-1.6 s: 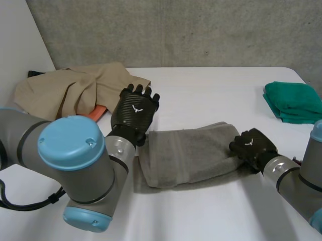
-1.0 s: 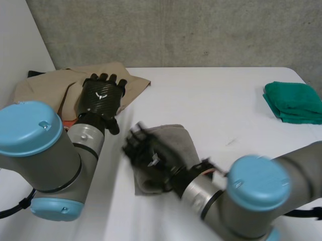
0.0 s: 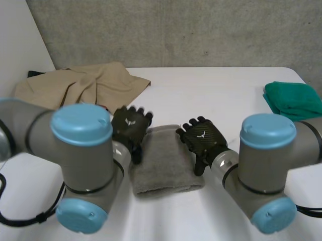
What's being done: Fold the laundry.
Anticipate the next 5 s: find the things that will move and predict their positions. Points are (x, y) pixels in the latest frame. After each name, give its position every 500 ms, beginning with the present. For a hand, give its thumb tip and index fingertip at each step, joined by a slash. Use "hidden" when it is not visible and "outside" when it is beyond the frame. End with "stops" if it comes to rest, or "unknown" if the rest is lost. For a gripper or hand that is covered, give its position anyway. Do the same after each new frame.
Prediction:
grey towel: (167, 161) (163, 160) (158, 160) (156, 157) (197, 125) (238, 111) (279, 97) (295, 92) stops
khaki shorts: (80, 91) (80, 91) (80, 91) (80, 91) (80, 91) (80, 91) (80, 91) (89, 90) (104, 88) (118, 86) (143, 110)
left robot hand: (137, 162)/(150, 114) (151, 150)/(172, 104) (166, 139)/(195, 93) (166, 144)/(195, 97) (164, 135)/(192, 89) (170, 135)/(199, 89) (175, 136)/(205, 89) (168, 122)/(193, 82) (153, 99)/(169, 70) (137, 75)/(144, 59) (130, 119)/(142, 96)
right robot hand: (198, 173)/(178, 131) (188, 183)/(167, 143) (178, 192)/(156, 156) (174, 181)/(155, 149) (211, 126)/(200, 102) outside outside outside outside (276, 122)/(260, 74) (263, 141)/(243, 93)

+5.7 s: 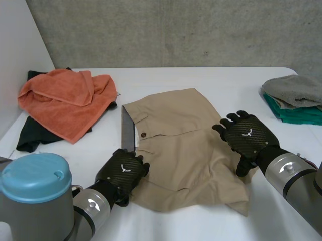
khaki shorts: (183, 152) (183, 152) (183, 152) (171, 142) (144, 124) (158, 146) (161, 143) (176, 132) (184, 155) (185, 152) (214, 111)
left robot hand: (124, 204)/(147, 167) (125, 202)/(147, 166) (125, 199)/(147, 165) (129, 152)/(145, 127) (151, 59)/(163, 35) (163, 126)/(185, 80) (98, 186)/(110, 144) (98, 146)/(112, 110) (136, 205)/(152, 166) (149, 214)/(165, 182) outside
right robot hand: (240, 174)/(214, 127) (241, 170)/(217, 123) (242, 168)/(218, 121) (246, 166)/(223, 117) (254, 153)/(236, 103) (248, 151)/(228, 109) (207, 165)/(187, 148) (237, 105)/(222, 78) (240, 136)/(227, 111) (245, 134)/(232, 109) outside

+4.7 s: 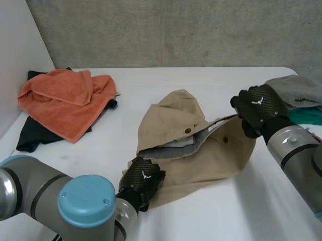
khaki shorts: (185, 151) (232, 85) (206, 107) (179, 128) (176, 140) (167, 143) (145, 118) (168, 118) (172, 130) (165, 124) (166, 117)
left robot hand: (147, 206)/(161, 180) outside outside (104, 114)/(107, 78) (103, 140)/(111, 100) (96, 139)/(107, 101) (100, 67)/(106, 49) (206, 120)/(228, 81) (128, 138)/(150, 101) (110, 107)/(123, 84) (110, 64)/(119, 48)
right robot hand: (246, 131)/(234, 106) outside outside (160, 54)/(152, 29) (192, 119)/(173, 85) (218, 170)/(191, 128) (233, 161)/(211, 115) (262, 148)/(248, 101) (233, 171)/(216, 131) (224, 147)/(211, 122) (229, 91)/(220, 69)

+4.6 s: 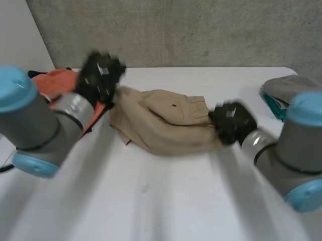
khaki shorts: (164, 122) (167, 116) (169, 124) (170, 142) (172, 144) (175, 145) (176, 146) (176, 147) (176, 146) (179, 144) (188, 158)
left robot hand: (111, 98)/(121, 78) (110, 56)/(118, 40) (110, 54)/(118, 28) (112, 107)/(122, 61) (116, 150)/(130, 105) (119, 194)/(138, 150) (126, 225)/(145, 182) (132, 231)/(149, 194) (133, 223)/(148, 189) (127, 199)/(143, 163) (122, 212)/(143, 172)
right robot hand: (223, 140)/(211, 117) (231, 79)/(222, 57) (235, 71)/(224, 41) (240, 121)/(223, 81) (255, 136)/(235, 102) (270, 151)/(248, 123) (265, 167)/(244, 139) (254, 172)/(237, 149) (252, 173)/(237, 154) (258, 180)/(241, 156) (271, 173)/(254, 153)

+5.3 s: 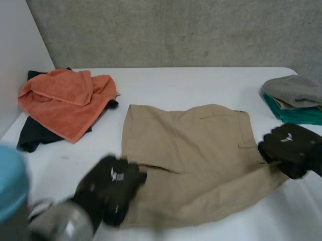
khaki shorts: (194, 167) (187, 125) (188, 127) (189, 130) (189, 133) (187, 141) (186, 147) (182, 146) (179, 146) (177, 144) (174, 142)
left robot hand: (120, 220)/(143, 178) (126, 99)/(132, 80) (126, 108)/(134, 79) (125, 116)/(135, 77) (129, 127)/(139, 81) (147, 148)/(156, 107) (163, 163)/(173, 125) (171, 149)/(193, 107) (179, 136)/(212, 89) (179, 134)/(215, 87) (178, 136)/(213, 89)
right robot hand: (279, 168)/(262, 152) (237, 102)/(227, 83) (209, 121)/(199, 104) (182, 141)/(172, 124) (165, 157)/(154, 139) (189, 156)/(174, 129) (208, 157)/(189, 123) (206, 165)/(185, 130) (204, 174)/(181, 137) (202, 168)/(182, 134) (201, 159)/(183, 129)

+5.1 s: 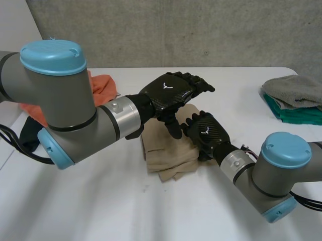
khaki shorts: (174, 142) (175, 139) (216, 105) (295, 43) (300, 71) (302, 82) stops
orange towel: (68, 101) (68, 101) (68, 101) (68, 101) (68, 101) (68, 101) (68, 101) (68, 101) (68, 101) (96, 102) (143, 104)
left robot hand: (178, 137)/(213, 90) (177, 136)/(211, 90) (175, 128)/(209, 79) (175, 111)/(207, 57) (178, 114)/(211, 60) (150, 102)/(177, 54) (103, 81)/(117, 42) (67, 73)/(70, 40) (68, 100)/(71, 75) (113, 100)/(119, 80) (190, 88)/(199, 68)
right robot hand: (200, 158)/(183, 128) (201, 153)/(185, 130) (239, 117)/(228, 97) (316, 50)/(312, 29) outside outside outside (267, 138)/(245, 93) (268, 142)/(246, 98) (272, 141)/(252, 96) (279, 137)/(260, 91)

